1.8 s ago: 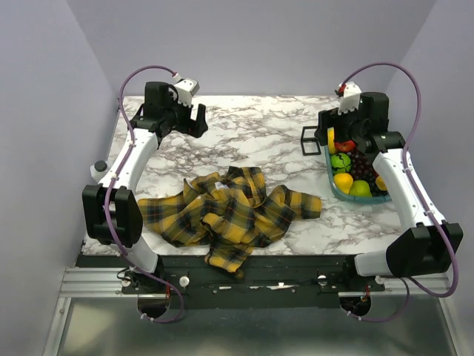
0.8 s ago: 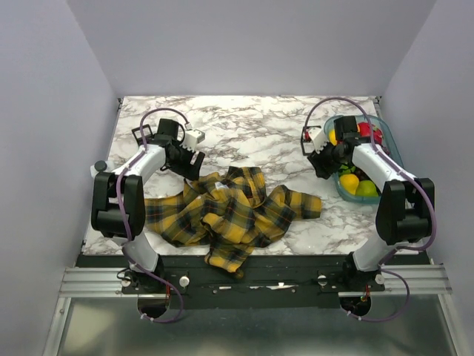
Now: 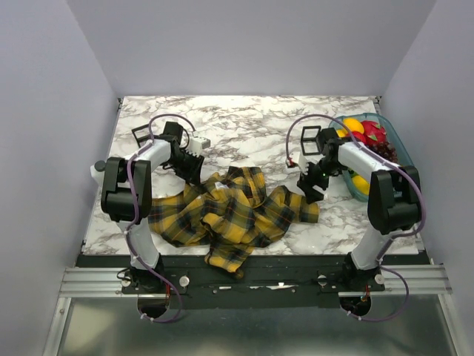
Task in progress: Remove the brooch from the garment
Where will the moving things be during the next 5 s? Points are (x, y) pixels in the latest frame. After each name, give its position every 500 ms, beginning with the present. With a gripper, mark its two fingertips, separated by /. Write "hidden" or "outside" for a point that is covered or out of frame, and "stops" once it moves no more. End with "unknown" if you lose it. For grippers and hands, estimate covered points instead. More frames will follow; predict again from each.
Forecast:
yellow plaid shirt: (227, 214) (223, 209) (226, 207) (228, 206) (228, 206) (228, 206) (225, 186) (221, 157) (197, 151) (187, 153) (181, 150)
robot's left gripper: (194, 182)/(199, 184) (193, 150)/(193, 150) (167, 137)/(167, 137) (168, 160)/(179, 168) (183, 167)/(192, 172) (192, 168)/(204, 175) (205, 175)/(205, 175) (178, 111)/(178, 111) (143, 59)/(143, 59) (152, 54)/(152, 54) (142, 56)/(142, 56)
robot's right gripper: (308, 202)/(310, 187) (292, 156)/(292, 156) (293, 169)/(298, 156) (291, 201)/(292, 189) (283, 189)/(284, 181) (274, 192)/(274, 183) (277, 188)/(277, 188) (289, 108)/(289, 108) outside (247, 163)/(253, 144) (203, 196)/(206, 176)

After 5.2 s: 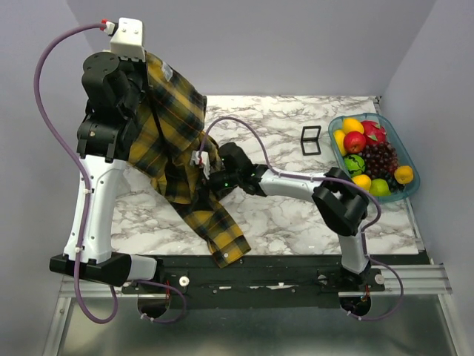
yellow plaid shirt: (179, 148) (179, 148) (190, 147) (213, 123) (237, 113) (250, 160) (238, 208) (235, 207) (235, 208) (235, 208) (240, 211)
teal round brooch: hidden hidden hidden (199, 123) (230, 120) (238, 197) (239, 221) stops
silver round brooch: hidden hidden hidden (188, 115) (216, 116) (221, 193) (227, 215) stops
robot's left gripper: (136, 58)/(136, 58) (132, 61)/(132, 61) (132, 73)/(132, 73) (135, 52)/(135, 52) (122, 73)/(122, 73) (108, 132)/(108, 132) (160, 161)/(166, 163) (156, 156)/(173, 163) (162, 165)/(182, 174) (168, 171)/(184, 179) (179, 181)/(181, 182)
robot's right gripper: (192, 208)/(195, 190) (185, 178)/(185, 178) (258, 117)/(258, 117) (297, 41)/(297, 41) (349, 20)/(349, 20) (381, 65)/(381, 65) (285, 125)/(285, 125) (240, 112)/(250, 100) (279, 181)/(282, 167) (283, 198)/(283, 188) (306, 204)/(306, 203)

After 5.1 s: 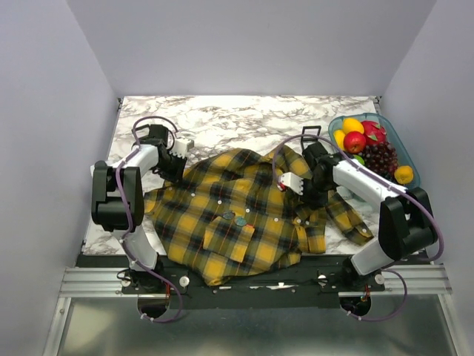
yellow plaid shirt: (241, 212) (241, 212) (241, 212) (241, 212) (238, 209) (236, 205) (236, 205) (236, 205) (236, 205) (236, 205) (245, 201)
robot's left gripper: (179, 183)/(181, 184) (174, 176)/(184, 181) (173, 166)/(185, 172) (174, 160)/(187, 165) (174, 159)/(187, 164) (174, 158)/(187, 164) (173, 166)/(186, 172) (172, 173)/(185, 178) (172, 173)/(185, 178) (171, 172)/(184, 177) (169, 163)/(182, 167)
robot's right gripper: (312, 208)/(313, 206) (314, 187)/(317, 177) (334, 215)/(338, 201) (337, 209)/(337, 207) (308, 95)/(308, 95) (276, 123)/(287, 106) (282, 174)/(287, 163) (281, 173)/(286, 163) (289, 169)/(294, 161) (291, 176)/(292, 173) (323, 163)/(323, 163)

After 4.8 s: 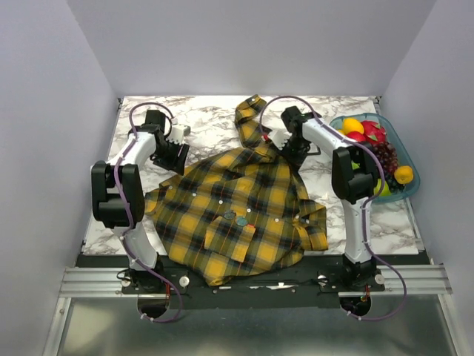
yellow plaid shirt: (237, 205) (253, 197) (253, 197) (250, 196) (242, 185) (244, 192) (244, 195) (243, 194) (233, 187) (227, 186) (226, 188)
teal round brooch: (241, 221) (253, 217) (253, 217) (253, 217) (249, 206) (249, 205) (250, 205) (249, 205) (245, 202) (240, 199) (238, 198)
silver round brooch: (230, 215) (241, 211) (241, 211) (241, 211) (237, 201) (237, 202) (237, 203) (237, 203) (233, 197) (228, 196) (224, 197)
robot's left gripper: (170, 169)/(183, 173) (170, 164)/(184, 167) (195, 154)/(206, 156) (210, 160)/(212, 160) (194, 132)/(194, 132) (179, 183)/(192, 188) (182, 151)/(198, 155) (210, 157)/(218, 160) (200, 150)/(200, 150) (169, 128)/(178, 136) (152, 139)/(169, 146)
robot's right gripper: (298, 170)/(298, 170) (338, 163)/(338, 163) (337, 166)/(337, 166) (326, 148)/(326, 148) (326, 138)/(326, 138) (340, 181)/(340, 181) (340, 180)/(340, 180) (338, 179)/(338, 179) (335, 167)/(335, 167) (349, 153)/(349, 153) (299, 162)/(303, 154)

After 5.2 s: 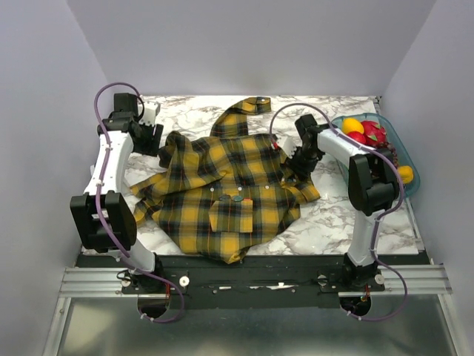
yellow plaid shirt: (225, 188) (228, 189) (231, 193) (231, 193) (231, 193) (231, 193) (231, 193) (231, 191) (226, 162) (225, 144) (224, 118)
teal round brooch: (238, 198) (242, 202) (245, 205) (245, 205) (245, 205) (245, 205) (245, 205) (245, 204) (244, 179) (245, 160) (253, 138)
silver round brooch: (224, 197) (230, 200) (233, 202) (233, 202) (233, 202) (233, 202) (233, 202) (233, 202) (232, 176) (233, 159) (240, 137)
robot's left gripper: (137, 149)/(156, 154) (149, 176)/(162, 178) (149, 185)/(163, 188) (143, 161)/(160, 164) (141, 156)/(158, 159) (144, 158)/(160, 160) (156, 158)/(167, 160) (164, 153)/(164, 153) (143, 112)/(143, 112) (147, 99)/(147, 99) (105, 54)/(105, 54)
robot's right gripper: (301, 180)/(304, 174) (333, 208)/(333, 208) (324, 163)/(328, 155) (289, 138)/(292, 128) (286, 152)/(287, 143) (290, 150)/(290, 150) (292, 151)/(292, 151) (293, 143)/(293, 143) (303, 113)/(303, 113) (303, 103)/(303, 103) (351, 55)/(351, 55)

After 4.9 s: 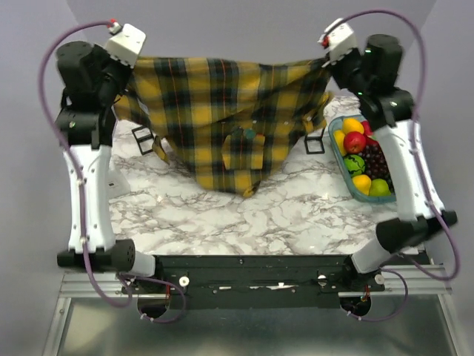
yellow plaid shirt: (223, 116) (230, 124) (236, 157) (226, 205) stops
teal round brooch: (250, 133) (268, 156) (267, 196) (254, 239) (253, 230) (253, 228) (253, 228) hidden hidden (248, 220) (250, 221)
silver round brooch: (237, 133) (253, 155) (249, 194) (241, 239) (240, 228) (240, 225) stops
robot's left gripper: (117, 60)/(117, 60) (98, 70)/(98, 70) (73, 84)/(73, 84) (140, 139)/(140, 139) (152, 138)/(152, 138) (158, 128)/(171, 135) (191, 184)/(201, 188) (193, 185)/(202, 187) (194, 180)/(203, 182) (196, 179)/(205, 181) (201, 179)/(209, 181)
robot's right gripper: (335, 62)/(335, 62) (371, 72)/(371, 72) (391, 122)/(391, 122) (330, 161)/(330, 161) (317, 152)/(317, 152) (304, 147)/(315, 136) (273, 226)/(268, 211) (255, 230)/(249, 218) (258, 234)/(251, 224) (250, 218)/(248, 214) (250, 223)/(247, 217)

